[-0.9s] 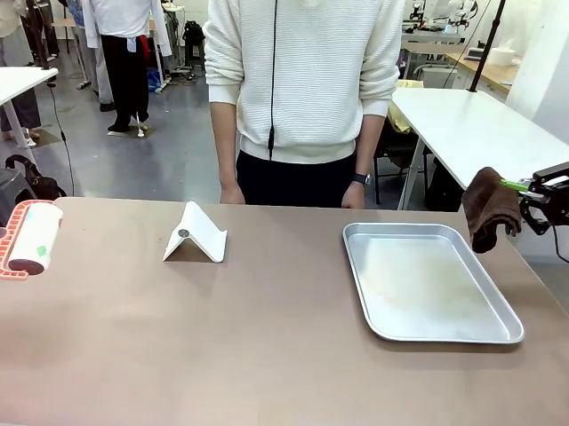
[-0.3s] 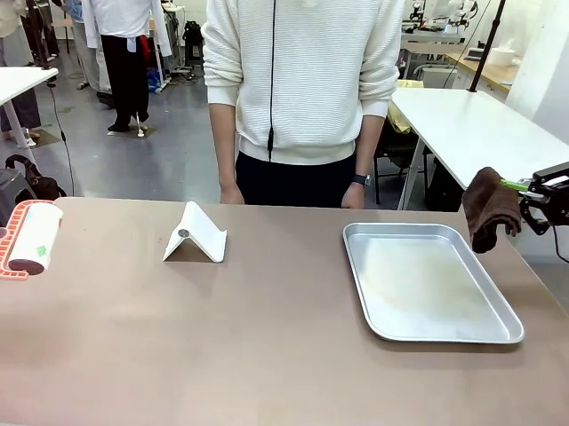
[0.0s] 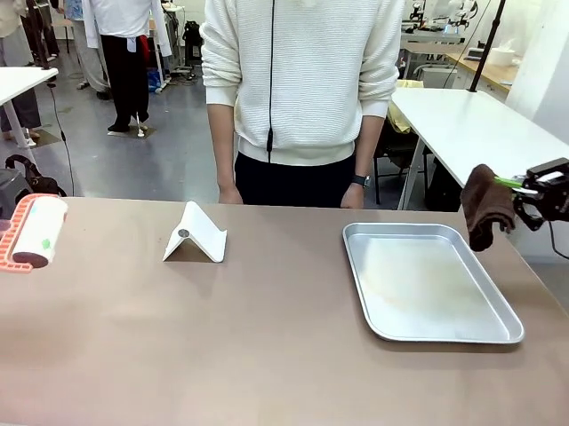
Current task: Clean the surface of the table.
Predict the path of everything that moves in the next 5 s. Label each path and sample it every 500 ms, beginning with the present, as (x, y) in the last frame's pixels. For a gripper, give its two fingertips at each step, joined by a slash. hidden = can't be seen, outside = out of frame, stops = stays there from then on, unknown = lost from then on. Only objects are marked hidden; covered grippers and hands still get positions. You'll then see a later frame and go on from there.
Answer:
pink lint roller with black handle: (20, 229) (68, 176) (163, 176) (195, 186) (204, 196) (201, 196) (201, 204) (204, 209) (204, 217) (204, 221) (204, 222)
brown cloth: (486, 205) (416, 176) (318, 213) (302, 257) (303, 264) (301, 263) (300, 270) stops
robot's left gripper: outside (26, 151)/(26, 162) (144, 145)/(136, 153) (188, 163)/(178, 170) (188, 170)/(180, 176) (189, 171)/(180, 177) (190, 182)/(182, 186) (196, 190)/(188, 194) (196, 197)/(188, 201) (197, 201)/(189, 204) (205, 193)/(174, 205)
robot's right gripper: (493, 187)/(495, 182) (412, 155)/(412, 150) (315, 199)/(313, 196) (300, 245)/(297, 243) (301, 245)/(298, 242) (301, 244)/(298, 242) (299, 254)/(296, 251) (299, 258)/(296, 255) (299, 259)/(296, 256) (299, 259)/(296, 256) (311, 266)/(289, 246)

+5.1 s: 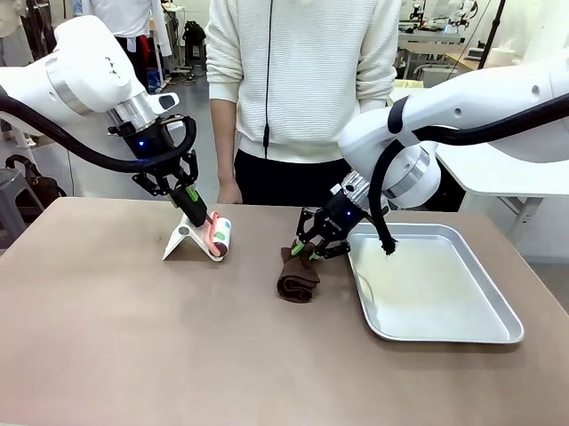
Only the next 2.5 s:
robot's left gripper: (202, 195)/(173, 206) (196, 191)/(164, 202) (180, 178)/(145, 195) (113, 180)/(104, 216) (35, 195)/(56, 239) (39, 185)/(61, 229)
robot's right gripper: (311, 266)/(289, 247) (316, 270)/(289, 246) (329, 260)/(301, 233) (400, 256)/(383, 216) (471, 254)/(481, 203) (474, 245)/(489, 195)

